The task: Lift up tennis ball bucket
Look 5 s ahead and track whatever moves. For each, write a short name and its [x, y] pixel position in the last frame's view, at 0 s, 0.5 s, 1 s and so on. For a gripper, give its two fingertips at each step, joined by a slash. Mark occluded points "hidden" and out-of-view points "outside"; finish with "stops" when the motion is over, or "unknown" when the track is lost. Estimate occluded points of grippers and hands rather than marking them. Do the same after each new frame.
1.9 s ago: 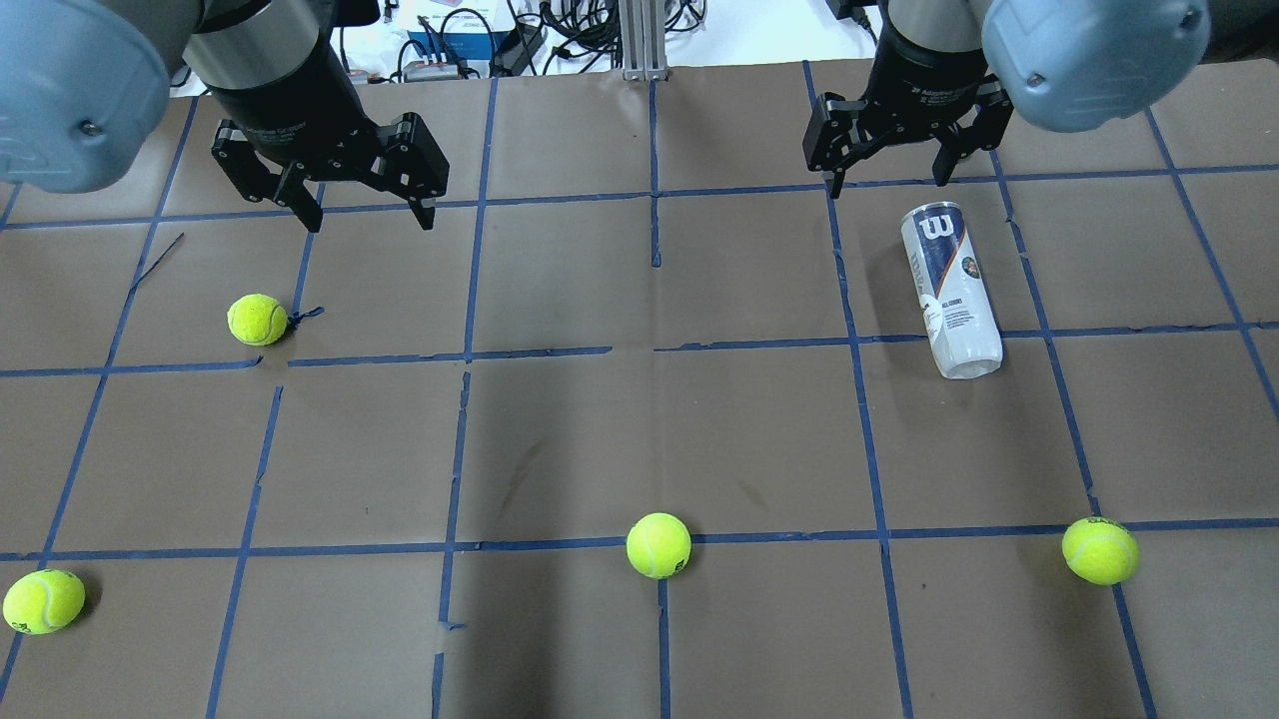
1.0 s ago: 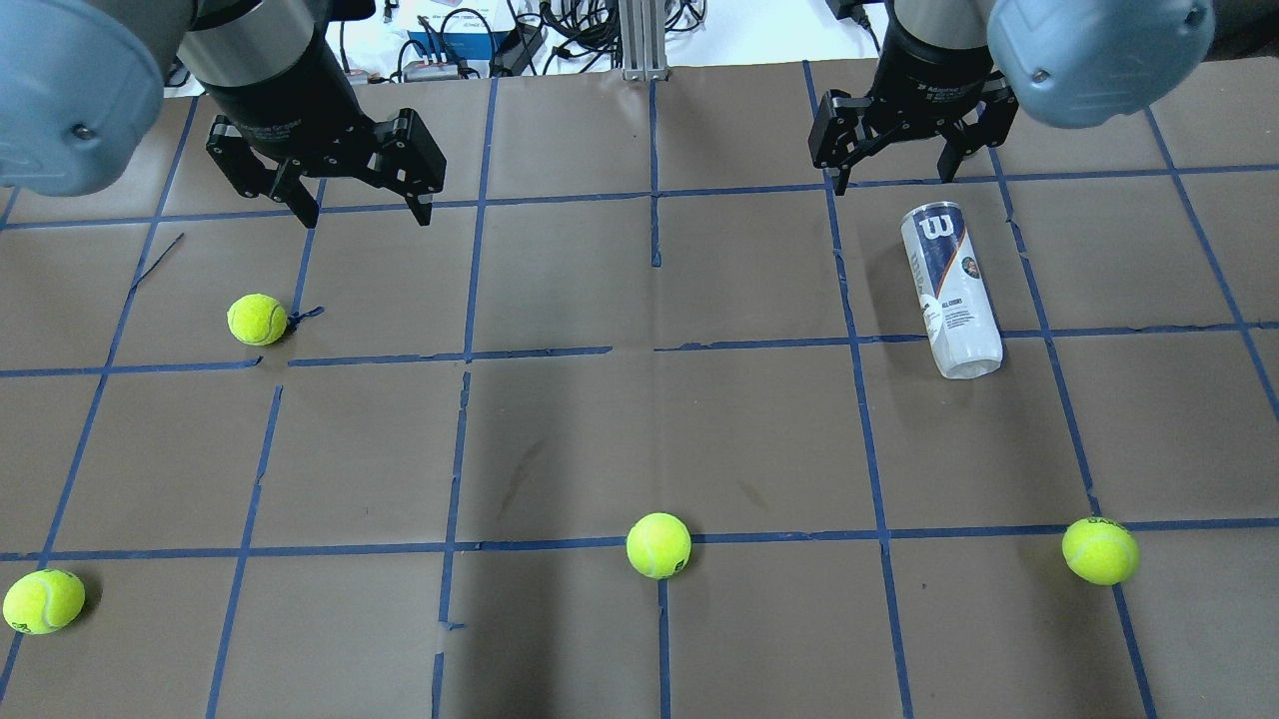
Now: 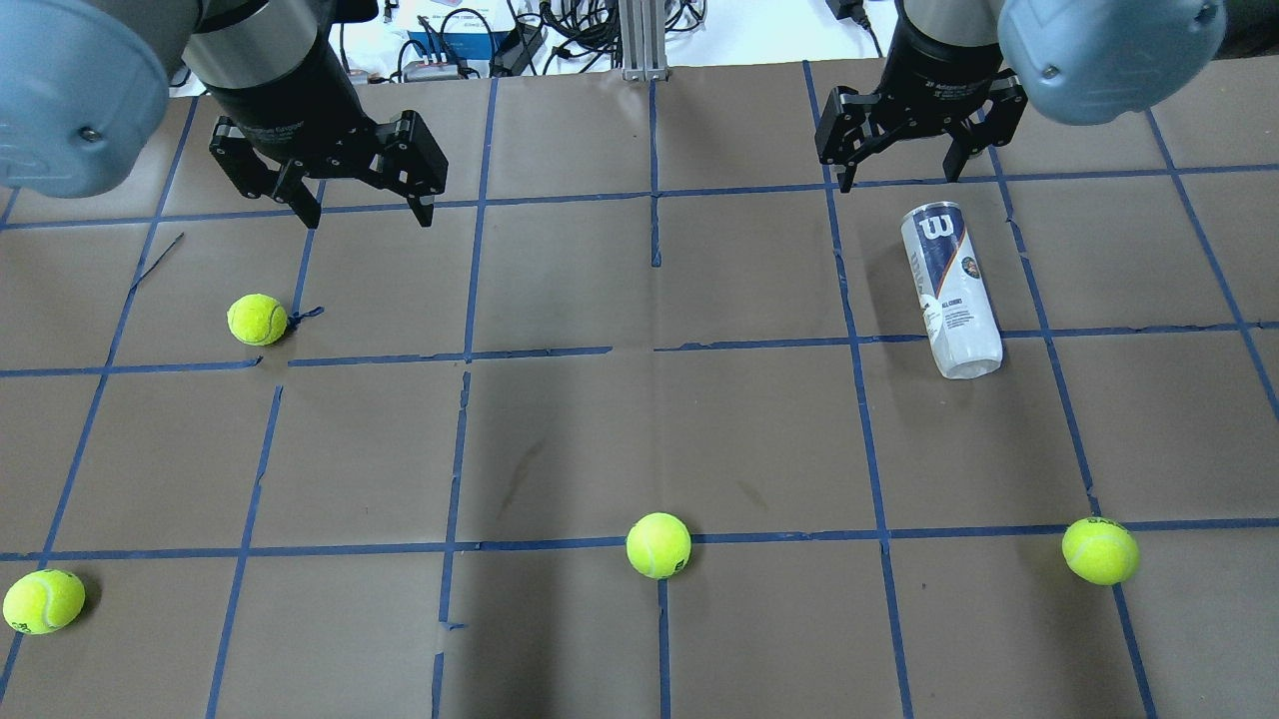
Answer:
white and blue tennis ball can: [951, 290] [951, 290] [951, 290] [951, 290] [951, 290] [951, 290] [951, 290] [951, 280] [874, 215] [714, 198] [635, 210]
robot's right gripper: [847, 183]/[945, 173] [848, 186]/[944, 177] [876, 189]/[971, 179] [926, 221]/[1009, 209] [932, 250]/[1008, 240] [925, 270]/[997, 263] [919, 294]/[989, 289] [927, 292]/[975, 287] [863, 238]/[901, 220] [714, 212]/[736, 175] [632, 249]/[634, 205]

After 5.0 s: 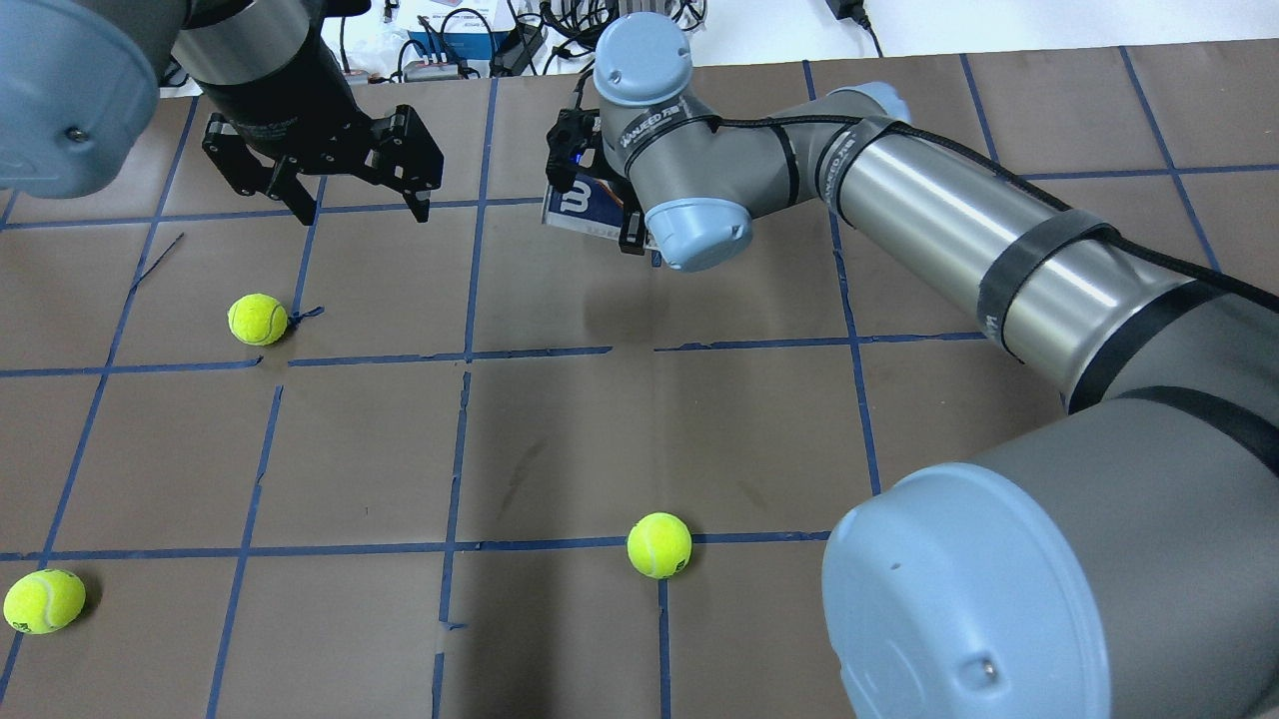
white and blue tennis ball can: [630, 212] [638, 229] [643, 238] [643, 238] [643, 238] [643, 238] [643, 238] [643, 238] [641, 232] [618, 215] [585, 192]
robot's left gripper: [316, 216]/[420, 213] [315, 217]/[419, 213] [319, 219]/[422, 214] [351, 197]/[432, 175] [433, 165]/[490, 135] [515, 202]/[555, 165] [538, 236]/[575, 198] [563, 247]/[596, 209] [581, 229]/[597, 211] [576, 181]/[578, 179] [577, 150]/[581, 148]
robot's right gripper: [633, 250]/[633, 206] [654, 253]/[647, 209] [682, 258]/[674, 199] [683, 233]/[677, 168] [739, 159]/[759, 88] [818, 142]/[889, 103] [854, 179]/[949, 162] [868, 199]/[967, 184] stops

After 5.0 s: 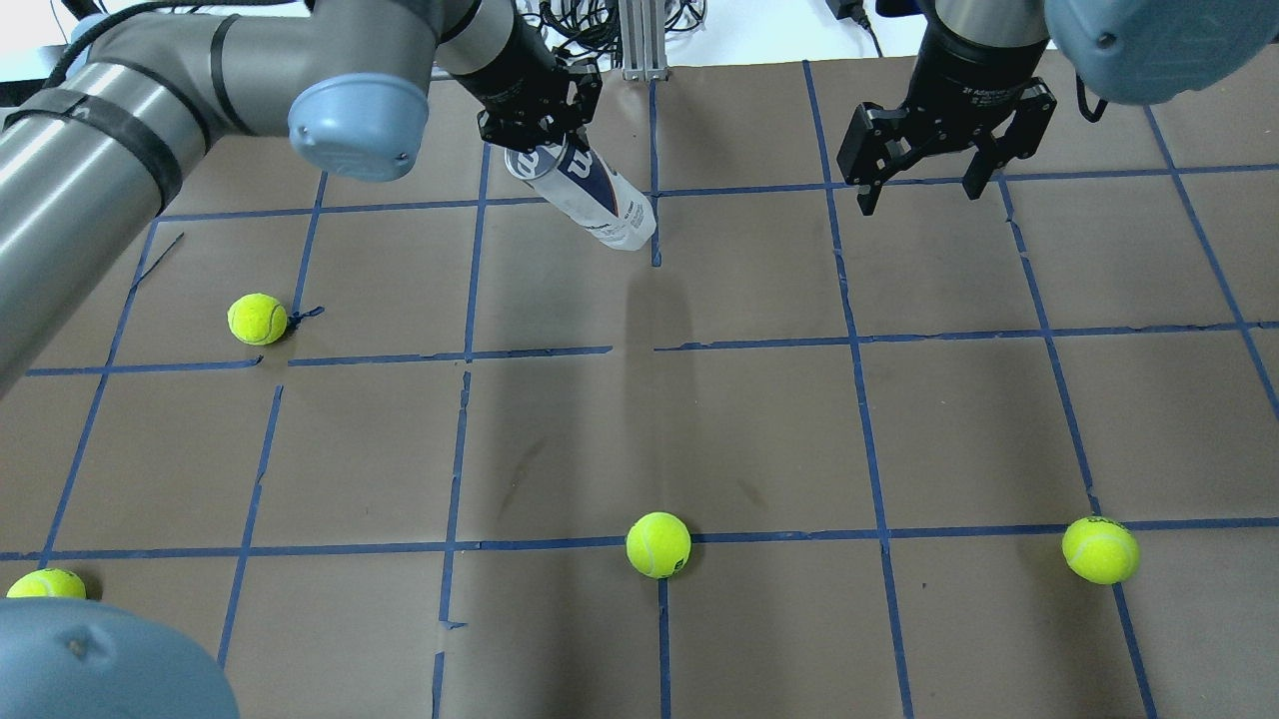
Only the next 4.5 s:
white and blue tennis ball can: [582, 190] [554, 172] [543, 187] [535, 208] [532, 218] stops
robot's left gripper: [577, 146]/[581, 144] [563, 125]/[568, 126] [564, 158]/[569, 159] [558, 168]/[570, 171] [523, 146]/[590, 157] [452, 181]/[532, 191] [378, 239]/[463, 238] [353, 216]/[452, 217] [324, 210]/[427, 216] [319, 228]/[422, 233]

